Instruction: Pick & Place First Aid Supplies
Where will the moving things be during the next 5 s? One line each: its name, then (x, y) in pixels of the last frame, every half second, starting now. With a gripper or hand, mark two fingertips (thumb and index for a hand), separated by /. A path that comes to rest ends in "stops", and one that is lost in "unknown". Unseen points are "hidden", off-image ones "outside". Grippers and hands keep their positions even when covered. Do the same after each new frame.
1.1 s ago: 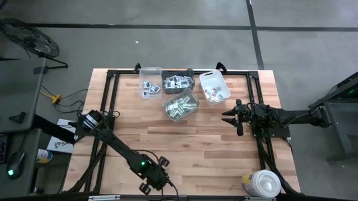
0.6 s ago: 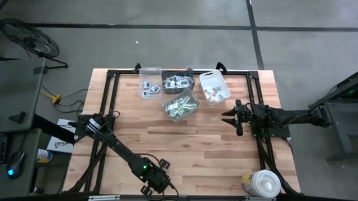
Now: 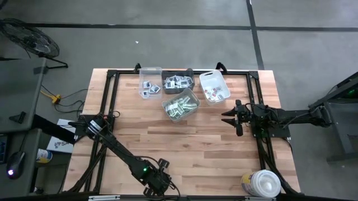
human hand: outside outside outside outside outside (134, 197)/(139, 195) (122, 194)/(128, 191) (117, 196)/(123, 193) outside outside outside
robot's left gripper: (162, 174)/(161, 174) (163, 170)/(163, 170) (163, 148)/(163, 148) (162, 111)/(162, 111) (164, 91)/(164, 91) (156, 87)/(156, 87) (155, 90)/(155, 90) (154, 86)/(154, 90) (162, 89)/(161, 95) (165, 103)/(166, 109) (151, 104)/(152, 111)

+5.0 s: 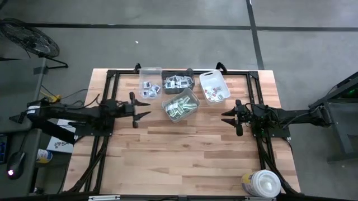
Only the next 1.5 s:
robot's left gripper: (151, 104)/(152, 111) (142, 107)/(143, 113) stops

